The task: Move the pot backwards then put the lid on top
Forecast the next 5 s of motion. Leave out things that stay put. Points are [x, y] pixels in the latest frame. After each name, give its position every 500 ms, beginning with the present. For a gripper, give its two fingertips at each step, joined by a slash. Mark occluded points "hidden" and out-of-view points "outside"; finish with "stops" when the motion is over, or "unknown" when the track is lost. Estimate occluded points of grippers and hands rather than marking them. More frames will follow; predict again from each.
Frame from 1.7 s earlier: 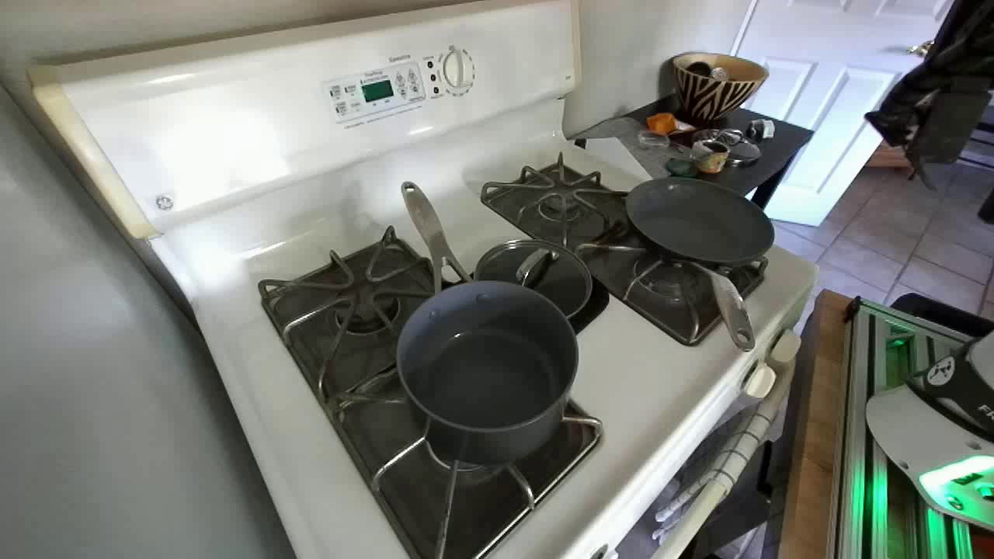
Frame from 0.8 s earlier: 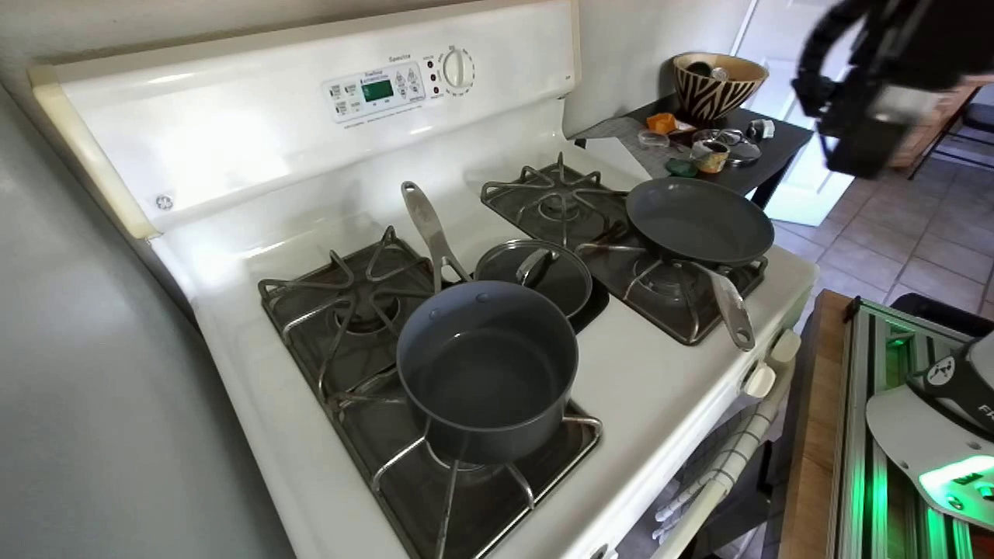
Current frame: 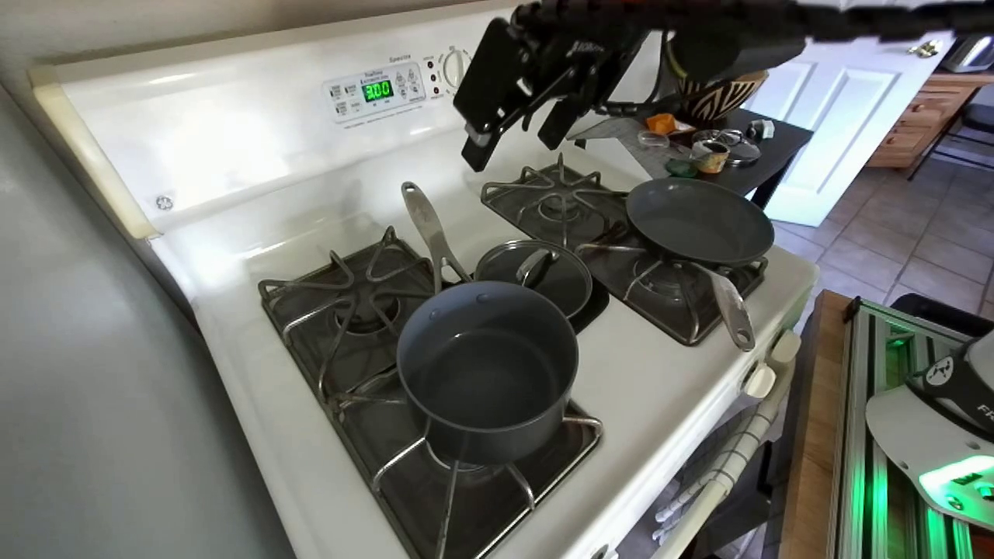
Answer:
gripper: [543, 141]/[476, 161] [525, 160]/[460, 189] [525, 160]/[459, 188] [519, 189]/[453, 219] [496, 211]/[432, 246] [481, 232]/[418, 269] [469, 244]/[414, 273] [455, 257]/[417, 276] [449, 258]/[420, 272] [439, 253]/[419, 262] [435, 253]/[421, 259]

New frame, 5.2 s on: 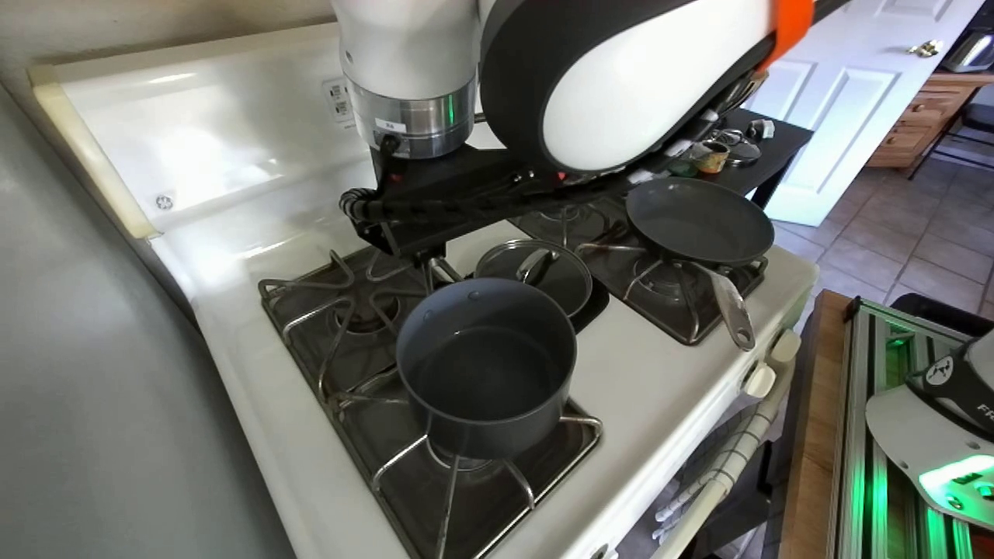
dark gray saucepan: [483, 356] [467, 344] [454, 332] [445, 321] [435, 309] [424, 302] [413, 294] [407, 288] [404, 284] [400, 278] [391, 267]
gripper: [434, 252]/[419, 258] [426, 244]/[412, 249] [419, 231]/[405, 235] [421, 221]/[407, 225] [424, 213]/[410, 216] [421, 206]/[407, 208] [416, 202]/[402, 204] [415, 197]/[401, 198] [415, 196]/[402, 197] [419, 187]/[406, 188] [421, 184]/[408, 184]

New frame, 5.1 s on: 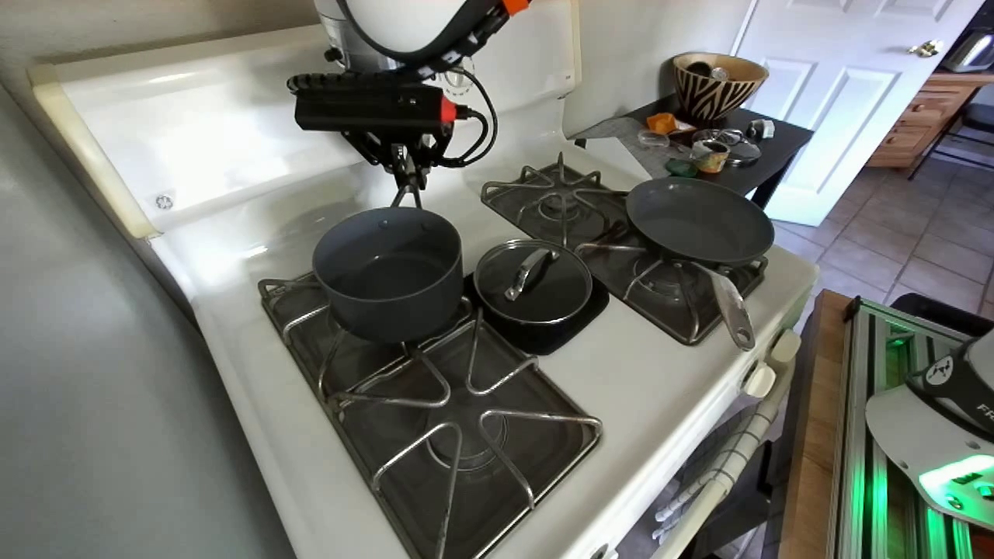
dark gray saucepan: [390, 266] [374, 266] stops
gripper: [420, 184]/[407, 183] [413, 185]/[400, 184] [414, 180]/[389, 178] [410, 148]/[344, 142] [429, 148]/[361, 158] [474, 149]/[422, 179] [509, 178]/[483, 220] [506, 179]/[487, 224] [501, 205]/[511, 250] [516, 230]/[543, 271] [526, 255]/[547, 281]

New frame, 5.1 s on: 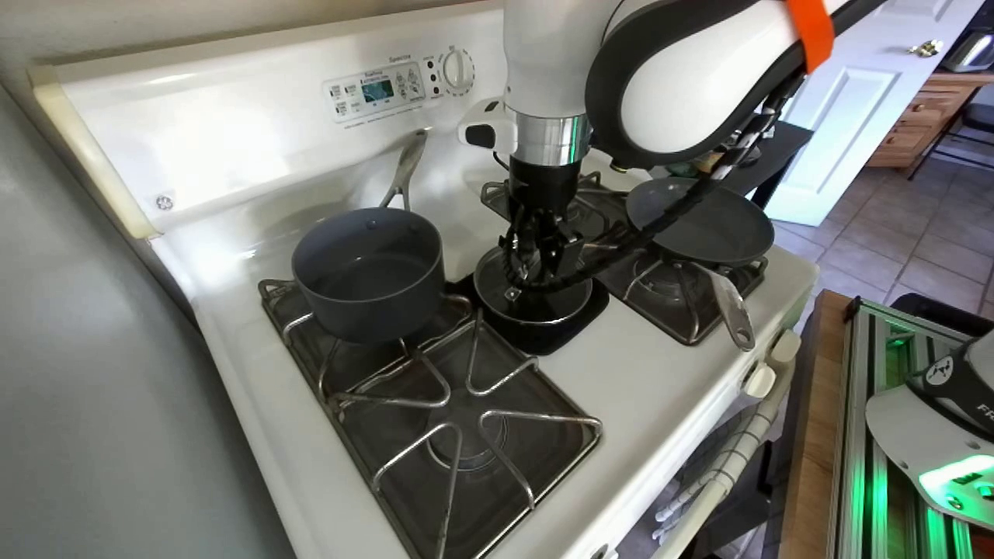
glass lid with metal handle: [533, 281] [533, 281] [535, 282] [535, 282] [535, 281] [534, 281] [534, 281] [533, 280] [531, 278] [524, 272] [510, 252]
gripper: [526, 256]/[547, 281] [523, 249]/[552, 283] [532, 262]/[544, 275] [534, 262]/[540, 270] [534, 263]/[538, 267] [526, 255]/[541, 274] [515, 253]/[542, 285] [523, 270]/[529, 277] [528, 276]/[528, 277] [522, 270]/[522, 270] [510, 252]/[510, 252]

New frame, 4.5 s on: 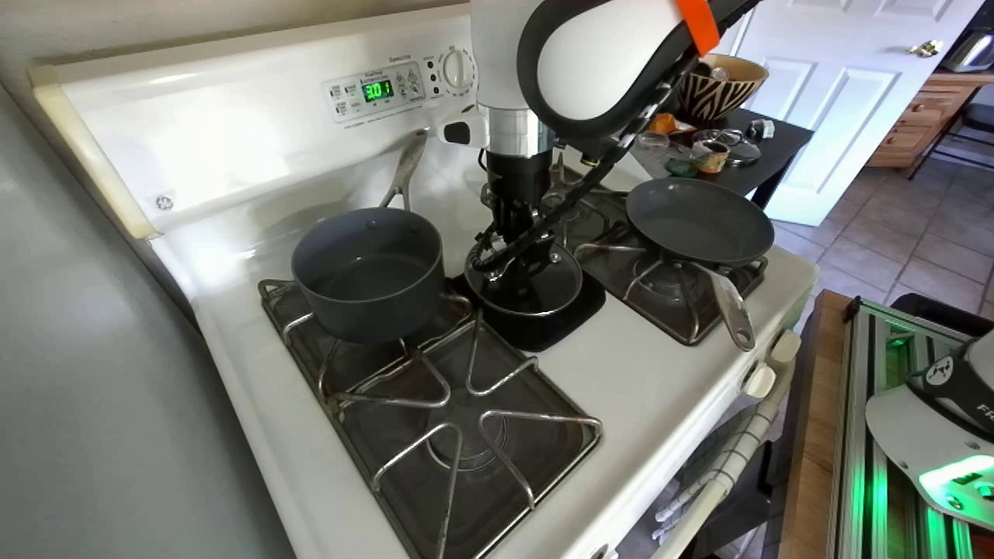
glass lid with metal handle: [523, 272] [509, 251] [495, 230] [472, 212] [430, 202] [387, 217] [360, 236] [350, 240] [357, 245] stops
gripper: [521, 269]/[521, 270] [509, 250]/[509, 250] [500, 226]/[501, 226] [475, 202]/[475, 202] [427, 190]/[428, 190] [384, 207]/[384, 207] [357, 226]/[357, 226] [346, 232]/[346, 233] [353, 237]/[354, 237] stops

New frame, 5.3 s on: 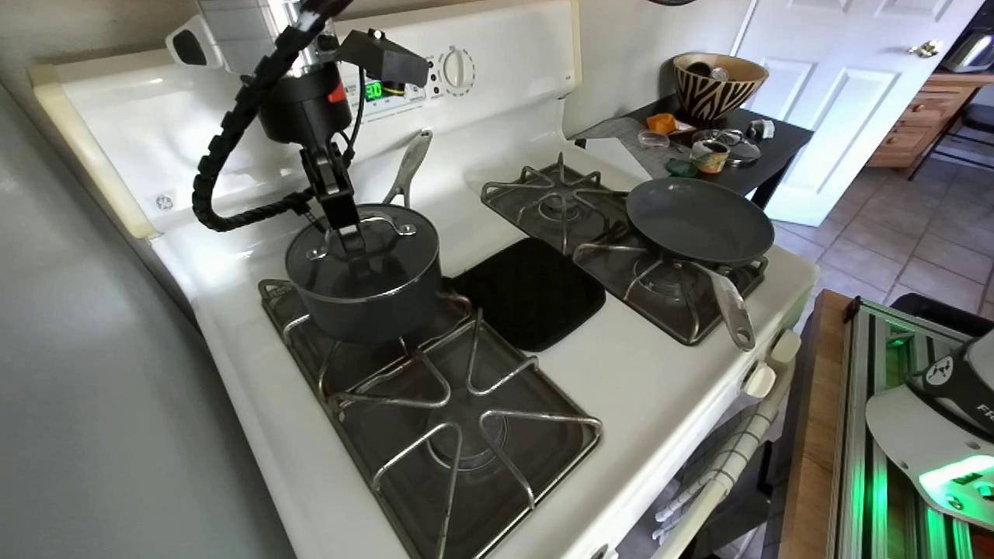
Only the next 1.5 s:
gripper: [354, 239]/[356, 245] [328, 183]/[340, 214] [318, 98]/[326, 142] [361, 77]/[358, 125]

